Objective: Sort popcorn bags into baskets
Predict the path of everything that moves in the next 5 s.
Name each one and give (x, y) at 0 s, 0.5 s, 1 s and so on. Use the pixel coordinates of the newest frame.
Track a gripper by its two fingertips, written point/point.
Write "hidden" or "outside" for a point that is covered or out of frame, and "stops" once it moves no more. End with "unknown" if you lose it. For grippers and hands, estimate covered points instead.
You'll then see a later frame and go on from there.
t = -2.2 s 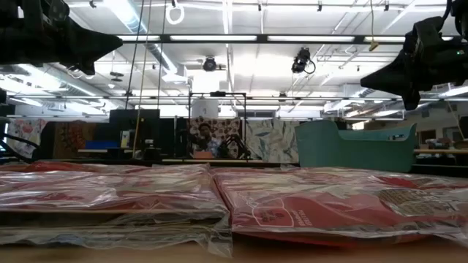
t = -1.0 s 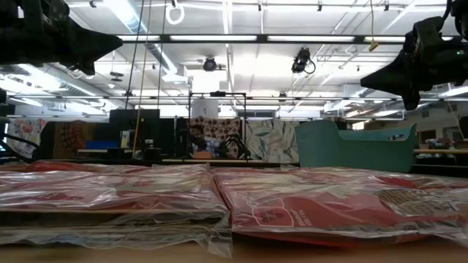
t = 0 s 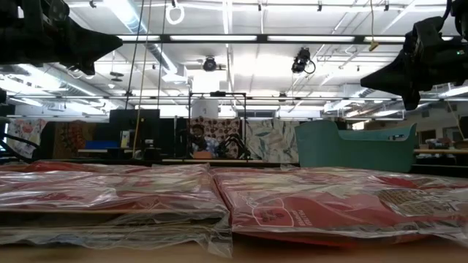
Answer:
robot's left gripper: (122, 42)/(121, 42) (122, 42)/(121, 41) (122, 42)/(121, 42) (122, 42)/(121, 42) (122, 42)/(121, 42) (122, 42)/(121, 42) (122, 41)/(121, 40) (115, 12)/(115, 10) (116, 14)/(115, 13) (115, 15)/(113, 11) (118, 20)/(112, 10)
robot's right gripper: (360, 83)/(360, 85) (360, 83)/(360, 85) (360, 83)/(360, 85) (360, 83)/(360, 85) (360, 83)/(360, 85) (360, 83)/(360, 85) (358, 58)/(358, 60) (362, 37)/(361, 39) (342, 76)/(342, 76) (308, 95)/(308, 97) (280, 117)/(277, 120)

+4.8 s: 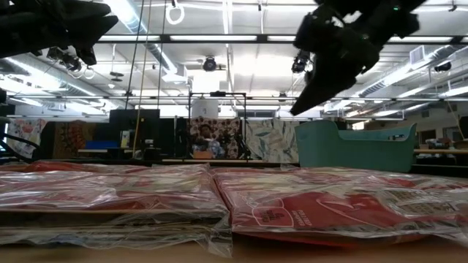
red popcorn bag: (355, 176) (355, 176) (355, 176) (364, 176) (368, 174) (341, 161) (307, 121) (313, 82) (331, 85) (332, 113) (341, 134)
robot's right gripper: (293, 112)/(290, 114) (276, 138)/(274, 140) (280, 160)/(277, 161) (289, 172)/(285, 172) (287, 178)/(286, 178) (290, 139)/(290, 139) (298, 75)/(298, 75) (313, 36)/(313, 36) (332, 50)/(332, 50) (331, 87)/(331, 87) (338, 112)/(338, 112)

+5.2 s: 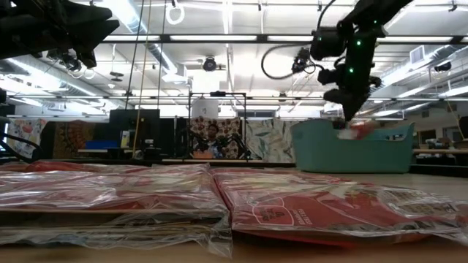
red popcorn bag: (269, 178) (269, 178) (269, 178) (269, 178) (269, 178) (269, 178) (269, 178) (268, 176) (263, 167) (257, 159) (256, 145)
red popcorn bag: (342, 211) (342, 211) (342, 211) (342, 211) (342, 211) (342, 211) (342, 211) (341, 210) (335, 205) (330, 199) (325, 195)
robot's right gripper: (348, 121)/(350, 120) (335, 103)/(339, 102) (286, 91)/(288, 92) (261, 112)/(261, 113) (231, 115)/(231, 115) (235, 157)/(232, 147) (244, 170)/(239, 154) (244, 169)/(238, 154) (248, 184)/(243, 166) (251, 181)/(250, 180) (256, 122)/(256, 122)

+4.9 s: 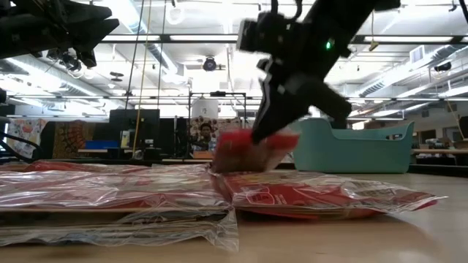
red popcorn bag: (253, 152) (267, 115) (293, 75) (319, 72) (347, 90) (375, 114) (372, 134) hidden hidden hidden hidden
robot's right gripper: (254, 137)/(254, 137) (274, 72)/(274, 72) (299, 34)/(299, 34) (325, 40)/(325, 40) (358, 62)/(358, 62) (370, 86)/(370, 86) (365, 113)/(365, 112) (338, 120)/(341, 120) (310, 106)/(313, 108) (290, 87)/(291, 88) (277, 98)/(276, 100)

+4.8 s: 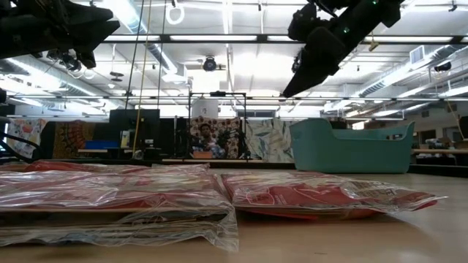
red popcorn bag: (167, 172) (167, 172) (167, 172) (166, 172) (165, 169) (172, 158) (179, 146) (209, 114) (260, 91) (304, 95) (335, 103)
robot's right gripper: (284, 95)/(284, 96) (256, 103)/(255, 104) (236, 157)/(227, 148) (221, 168)/(206, 149) (192, 179)/(176, 156) (185, 166)/(181, 160) (187, 140)/(187, 140) (214, 93)/(214, 93) (258, 72)/(258, 72) (304, 81)/(304, 81) (332, 96)/(332, 96)

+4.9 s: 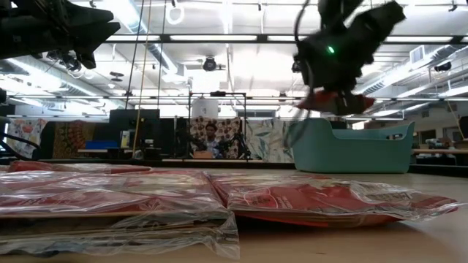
red popcorn bag: (331, 201) (331, 201) (331, 201) (331, 201) (331, 201) (331, 201) (331, 201) (331, 201) (331, 201) (331, 201) (278, 183)
robot's right gripper: (326, 91)/(326, 91) (345, 105)/(344, 101) (353, 113)/(351, 103) (327, 76)/(328, 66) (278, 71)/(277, 66) (242, 57)/(240, 58) (209, 94)/(208, 91) (201, 120)/(194, 115) (303, 143)/(285, 139) (312, 147)/(289, 142) (285, 178)/(273, 173)

